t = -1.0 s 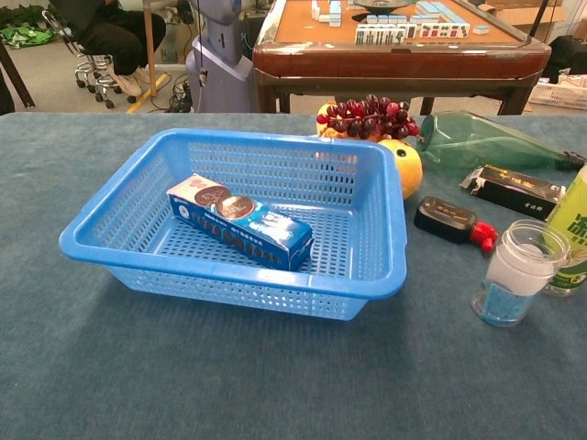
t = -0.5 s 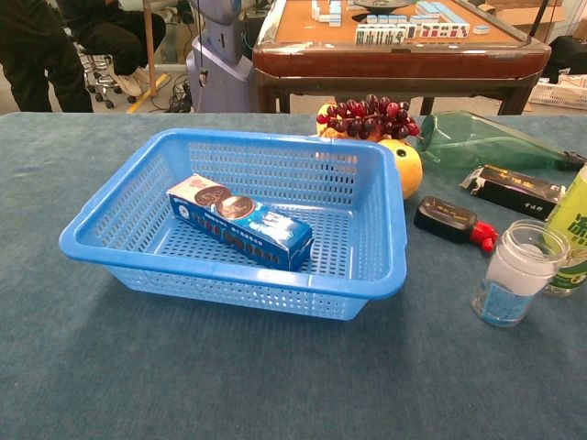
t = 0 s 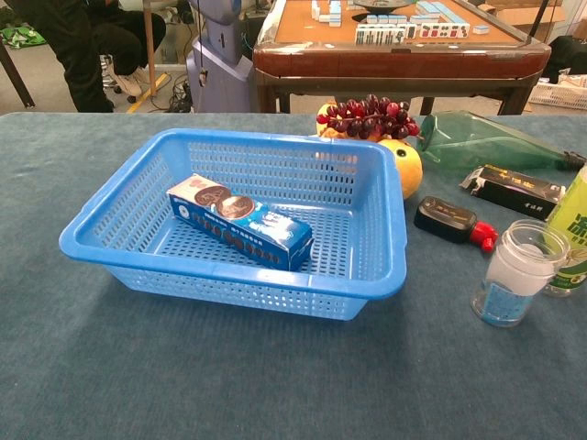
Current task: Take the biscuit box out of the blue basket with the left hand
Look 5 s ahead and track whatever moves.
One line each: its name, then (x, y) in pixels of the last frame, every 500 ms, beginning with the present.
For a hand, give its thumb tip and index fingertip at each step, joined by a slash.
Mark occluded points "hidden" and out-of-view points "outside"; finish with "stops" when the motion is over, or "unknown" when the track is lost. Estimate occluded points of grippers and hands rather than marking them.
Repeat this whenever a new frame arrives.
blue biscuit box: (239, 223) (239, 223) (239, 223) (239, 223) (235, 224) (224, 228) (218, 199) (186, 93) (72, 95) (39, 146) (46, 172)
blue plastic basket: (236, 222) (236, 222) (236, 222) (236, 222) (233, 222) (226, 221) stops
white five-fingered robot hand: outside (114, 133)/(179, 60) (191, 191)/(254, 141) (217, 229)/(272, 190) (209, 244)/(257, 204) (204, 243)/(240, 205) (200, 213)/(229, 172) (172, 117)/(187, 65) (70, 114)/(74, 69) (24, 161)/(32, 123) (17, 152)/(29, 107)

